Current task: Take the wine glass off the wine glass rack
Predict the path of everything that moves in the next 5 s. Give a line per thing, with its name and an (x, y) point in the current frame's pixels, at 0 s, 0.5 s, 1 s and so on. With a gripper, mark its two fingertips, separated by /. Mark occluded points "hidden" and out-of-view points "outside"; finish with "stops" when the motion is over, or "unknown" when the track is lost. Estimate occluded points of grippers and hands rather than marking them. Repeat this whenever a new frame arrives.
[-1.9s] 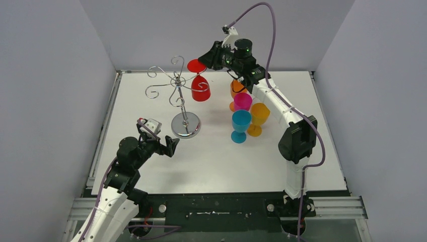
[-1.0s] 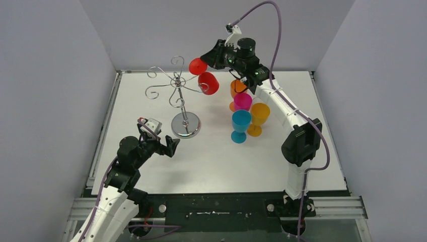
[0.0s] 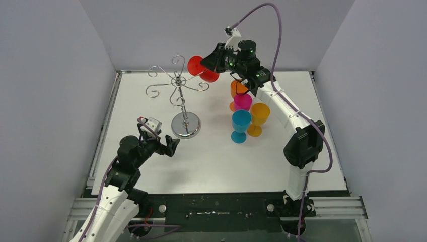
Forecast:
red wine glass: (204, 70) (203, 71) (202, 71) (203, 71) (203, 72) (197, 76) (196, 70) (209, 64) (233, 70) (239, 98) (224, 113)
robot's left gripper: (161, 130)/(179, 138) (161, 130)/(179, 139) (162, 130)/(179, 139) (162, 130)/(179, 139) (162, 130)/(179, 139) (161, 130)/(179, 139) (161, 130)/(179, 139) (160, 129)/(179, 138) (162, 127)/(180, 131) (177, 133)/(189, 136) (183, 131)/(186, 137)
robot's right gripper: (201, 62)/(202, 62) (200, 62)/(201, 62) (205, 58)/(205, 59) (208, 57)/(209, 58) (208, 59)/(209, 60) (197, 61)/(198, 61) (195, 57)/(196, 58) (210, 48)/(211, 49) (235, 61)/(236, 61) (245, 93)/(246, 92) (214, 127)/(215, 126)

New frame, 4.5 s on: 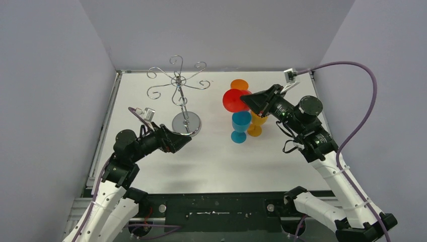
red wine glass: (238, 100) (223, 114) (207, 127) (201, 132) (198, 133) (195, 134) (196, 133) (199, 140) (194, 139) (204, 147) (209, 150)
robot's left gripper: (181, 134)/(191, 137) (184, 132)/(186, 136) (188, 135)/(190, 139) (189, 137)/(191, 140) (192, 140)/(193, 141) (195, 137)/(195, 138) (199, 141)/(199, 141) (202, 155)/(202, 155) (196, 162)/(196, 163) (200, 173)/(199, 175) (200, 175)/(200, 177)
robot's right gripper: (241, 96)/(242, 96) (211, 130)/(212, 129) (203, 129)/(204, 128) (203, 130)/(204, 129) (204, 127)/(204, 127) (199, 129)/(200, 129) (200, 130)/(200, 130) (208, 125)/(214, 119) (217, 116)/(227, 114) (208, 123)/(212, 120) (212, 134)/(213, 132)

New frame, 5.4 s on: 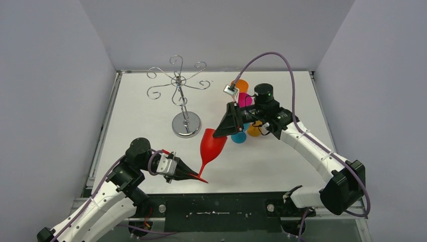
red wine glass: (211, 151) (212, 152) (212, 154) (211, 155) (209, 154) (212, 150) (215, 143) (217, 144) (229, 146) (248, 144) (260, 141)
robot's left gripper: (200, 176)/(200, 177) (199, 177)/(199, 179) (199, 179)/(198, 180) (199, 176)/(197, 182) (198, 168)/(196, 182) (184, 144)/(192, 163) (158, 135)/(178, 143) (150, 138)/(171, 142) stops
robot's right gripper: (213, 136)/(213, 135) (212, 139)/(212, 139) (211, 142)/(211, 142) (211, 143)/(211, 143) (209, 143)/(210, 142) (210, 145)/(211, 144) (210, 142)/(211, 142) (208, 143)/(209, 142) (225, 147)/(226, 146) (254, 141)/(256, 141) (253, 135)/(255, 135)

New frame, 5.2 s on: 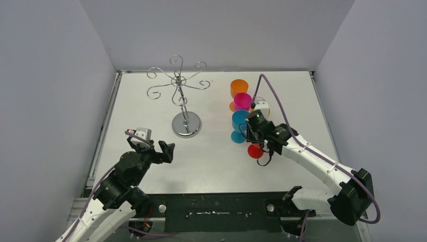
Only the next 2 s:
robot's left gripper: (153, 140)/(174, 143) (154, 140)/(175, 144) (158, 144)/(178, 146) (130, 131)/(151, 125) (105, 118)/(127, 107)
robot's right gripper: (250, 135)/(255, 135) (246, 134)/(257, 133) (269, 108)/(292, 110) (294, 92)/(317, 100) (291, 86)/(314, 95)

